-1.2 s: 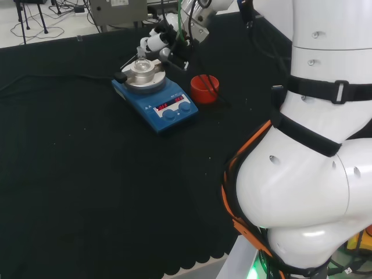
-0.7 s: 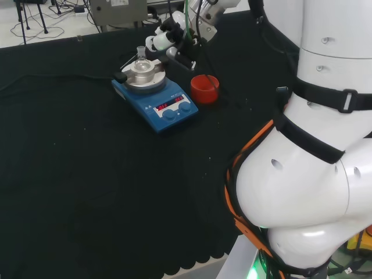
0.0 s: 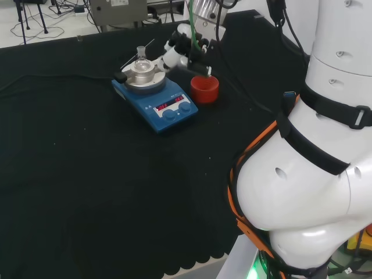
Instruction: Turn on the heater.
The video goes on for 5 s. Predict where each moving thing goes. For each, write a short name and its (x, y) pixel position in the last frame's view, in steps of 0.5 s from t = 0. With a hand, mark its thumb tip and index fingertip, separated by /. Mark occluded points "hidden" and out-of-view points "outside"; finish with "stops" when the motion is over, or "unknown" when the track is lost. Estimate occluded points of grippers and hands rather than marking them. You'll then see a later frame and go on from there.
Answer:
white and black five-fingered robot hand: (159, 66)/(166, 48) (166, 80)/(166, 61) (169, 88)/(166, 70) (173, 95)/(169, 79) (176, 102)/(170, 89) (177, 110)/(168, 98) (176, 115)/(167, 104) (176, 117)/(166, 106) (176, 118)/(166, 107) stops

